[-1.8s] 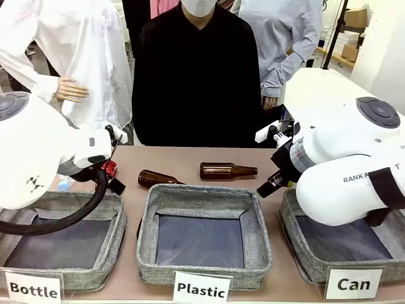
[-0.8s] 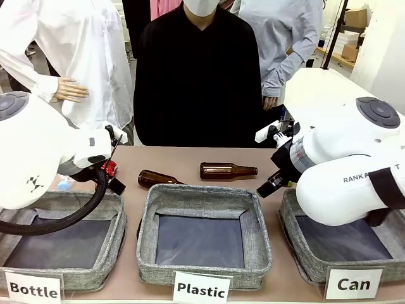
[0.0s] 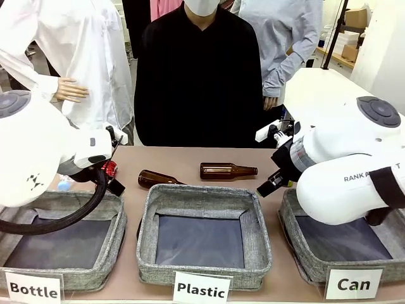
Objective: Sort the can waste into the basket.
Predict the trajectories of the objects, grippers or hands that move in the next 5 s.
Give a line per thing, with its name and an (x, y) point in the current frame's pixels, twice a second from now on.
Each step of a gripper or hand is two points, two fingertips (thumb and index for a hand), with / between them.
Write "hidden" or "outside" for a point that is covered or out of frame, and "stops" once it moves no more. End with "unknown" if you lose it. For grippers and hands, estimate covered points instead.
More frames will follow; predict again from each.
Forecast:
large clear plastic bottle: hidden hidden hidden (320, 165) (320, 165) (320, 165) (320, 165) (321, 165) (321, 165) (328, 137) (285, 148)
hand on the right: outside outside outside outside outside outside outside outside (301, 156)/(330, 160) (304, 137)/(330, 137) (275, 141)/(291, 145)
robot's left gripper: (121, 193)/(98, 179) (100, 185)/(67, 172) (103, 188)/(71, 175) (104, 189)/(72, 176) (115, 176)/(84, 166) (20, 134)/(12, 155) outside outside outside outside (57, 154)/(33, 166)
robot's right gripper: (280, 177)/(259, 192) (293, 145)/(269, 152) (294, 138)/(271, 143) (294, 140)/(270, 146) (299, 138)/(277, 141) (383, 148)/(379, 125) outside outside outside stops

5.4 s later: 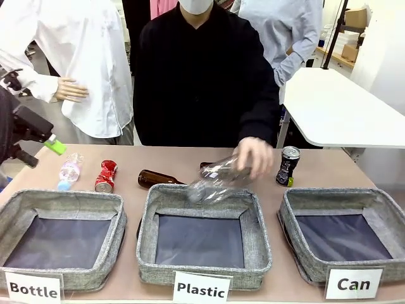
crushed red can: (106, 176) (106, 176) (107, 176) (103, 176) (103, 176) (106, 176) (108, 172) (97, 155) (68, 127) hidden hidden
large clear plastic bottle: (225, 177) (199, 224) (197, 237) stops
hand on the left: outside outside outside outside outside outside outside outside outside (112, 144)/(102, 149) (85, 154)/(67, 156)
hand on the right: (235, 156)/(240, 170) (214, 201)/(225, 206) (217, 152)/(221, 155) outside outside outside outside outside outside outside outside
robot's left gripper: (62, 152)/(38, 164) (108, 157)/(82, 162) (126, 164)/(101, 167) (120, 172)/(94, 174) (124, 178)/(98, 180) (116, 181)/(107, 182) (112, 180)/(112, 180) (107, 164)/(107, 164) (52, 148)/(52, 148) outside outside

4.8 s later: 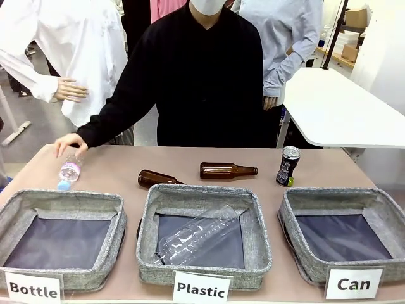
crushed red can: hidden (56, 166) hidden hidden hidden hidden (75, 181) (139, 195) (194, 185) (283, 173) (344, 192)
small plastic bottle with blue cap: (70, 171) hidden hidden hidden (186, 219) (186, 223) stops
hand on the left: (77, 155)/(59, 156) (97, 153)/(78, 154) (130, 168)/(115, 175) (167, 187)/(157, 202) (183, 164)/(179, 179) (173, 122)/(173, 129) outside outside outside outside outside
robot's left gripper: outside (51, 186)/(51, 186) (117, 164)/(117, 164) outside outside (5, 164)/(5, 164) (119, 208)/(119, 208) (164, 208)/(164, 208) (185, 200)/(185, 200) (294, 181)/(294, 181) (355, 210)/(355, 210)

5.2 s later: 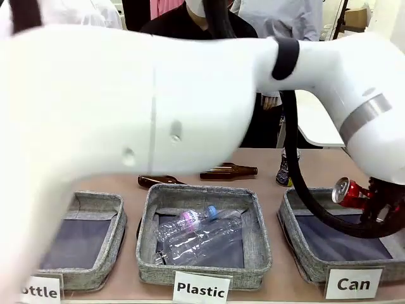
crushed red can: (369, 199) (360, 196) (356, 199) (344, 219) (332, 240) stops
brown glass bottle: (228, 171) (225, 167) (221, 161) hidden hidden (49, 237) stops
hand on the left: outside outside outside outside outside (58, 212)/(39, 227) (65, 194)/(49, 205) outside (167, 132)/(164, 135) (169, 137)/(166, 140) (169, 153)/(165, 157)
robot's left gripper: (365, 212)/(365, 212) (350, 215)/(353, 195) (355, 219)/(359, 187) (358, 211)/(362, 178) (352, 206)/(356, 175) (267, 192)/(272, 163) (236, 230)/(243, 196) (224, 214)/(230, 182) (141, 180)/(148, 157) (53, 188)/(60, 189) (44, 148)/(51, 170)
robot's right gripper: outside outside outside outside outside outside outside outside outside (340, 160)/(341, 115) (326, 173)/(324, 134)

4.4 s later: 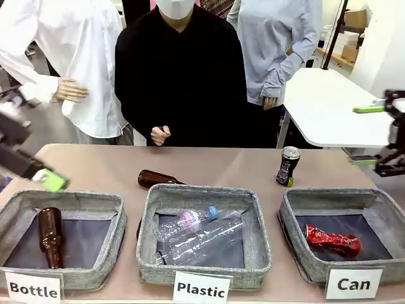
brown glass bottle: (165, 182) (165, 182) (165, 182) (167, 178) (148, 171) (98, 196) (81, 228) (81, 234) stops
hand on the left: (169, 134)/(166, 136) (169, 150)/(165, 154) (169, 166)/(165, 171) (164, 170)/(161, 181) (145, 162)/(137, 175) (106, 187)/(81, 199) (89, 215)/(64, 225) (115, 187)/(102, 196) (166, 139)/(163, 144) outside outside
robot's left gripper: (66, 186)/(74, 182) (42, 145)/(50, 168) (44, 162)/(49, 181) (43, 162)/(48, 180) (43, 162)/(48, 180) outside outside outside outside/(10, 157) (60, 164)/(72, 181) (39, 159)/(56, 176)
robot's right gripper: (354, 159)/(357, 112) (324, 172)/(322, 132) (323, 171)/(321, 131) (323, 171)/(321, 131) (353, 171)/(341, 137) (373, 157)/(349, 142) (339, 174)/(314, 169) (340, 172)/(315, 167) (321, 158)/(307, 166) (307, 166)/(298, 175) (296, 164)/(288, 174)

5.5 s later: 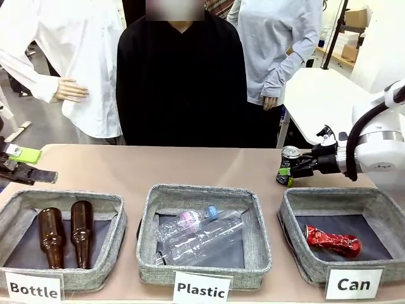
crushed black Pepsi can: (288, 167) (287, 165) (289, 163) (298, 149) (314, 171) (350, 202) (372, 209) (374, 206) (353, 224) stops
robot's right gripper: (288, 163)/(280, 172) (279, 166)/(277, 168) (277, 165)/(275, 168) (281, 153)/(281, 153) (288, 177)/(288, 177) (339, 223)/(339, 224) (365, 222)/(370, 229) (361, 206)/(379, 227) (353, 201)/(369, 225) (321, 192)/(330, 208) (312, 157)/(315, 145)

